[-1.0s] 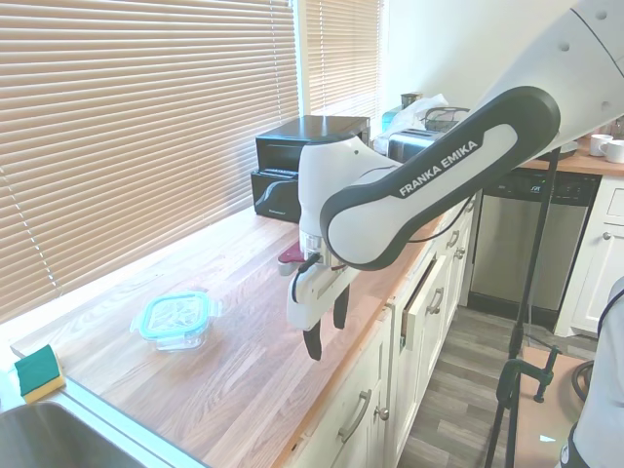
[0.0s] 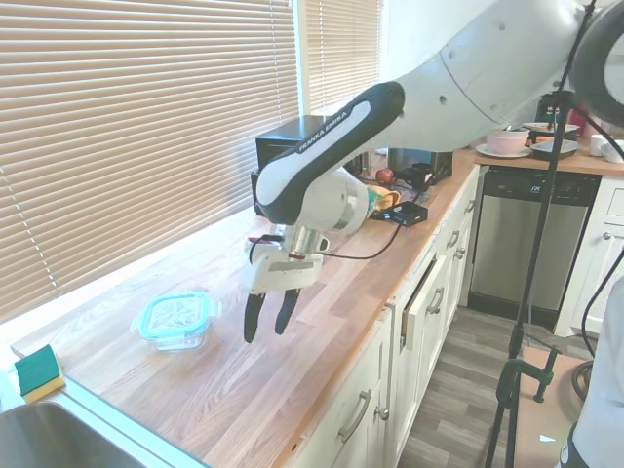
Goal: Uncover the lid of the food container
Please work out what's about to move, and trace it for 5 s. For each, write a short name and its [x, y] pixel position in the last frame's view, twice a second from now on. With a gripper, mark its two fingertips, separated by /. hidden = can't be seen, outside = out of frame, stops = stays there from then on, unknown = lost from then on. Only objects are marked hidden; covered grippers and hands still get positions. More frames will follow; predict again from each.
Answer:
clear lid with teal rim: [175, 315] [175, 315] [175, 315] [175, 315] [175, 315] [175, 315] [173, 315] [168, 315] [164, 305] [199, 333] [232, 319]
gripper: [283, 331]/[256, 339] [248, 325]/[222, 323] [243, 318]/[220, 309] [233, 322]/[211, 311] [222, 321]/[200, 311] [222, 318]/[201, 308] [216, 315]/[205, 309] [210, 308]/[209, 308] [197, 290]/[197, 290] [175, 296]/[175, 296] [229, 277]/[229, 277]

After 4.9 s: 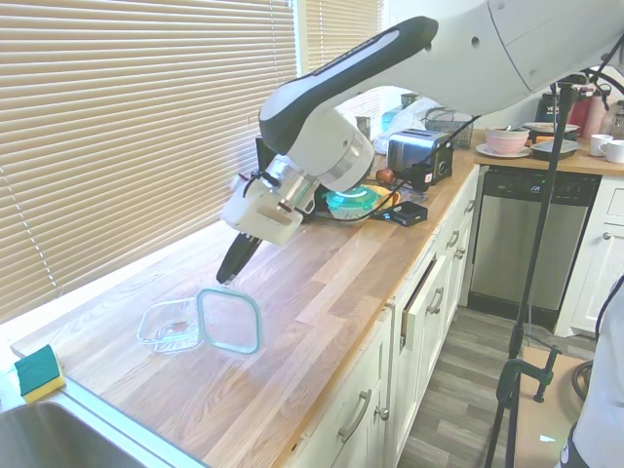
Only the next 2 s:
clear lid with teal rim: [229, 321] [245, 317] [232, 354] [235, 367] [237, 378]
gripper: [222, 282]/[222, 282] [236, 277]/[236, 277] [207, 345]/[207, 345] [211, 391]/[211, 391] [214, 395]/[213, 397]

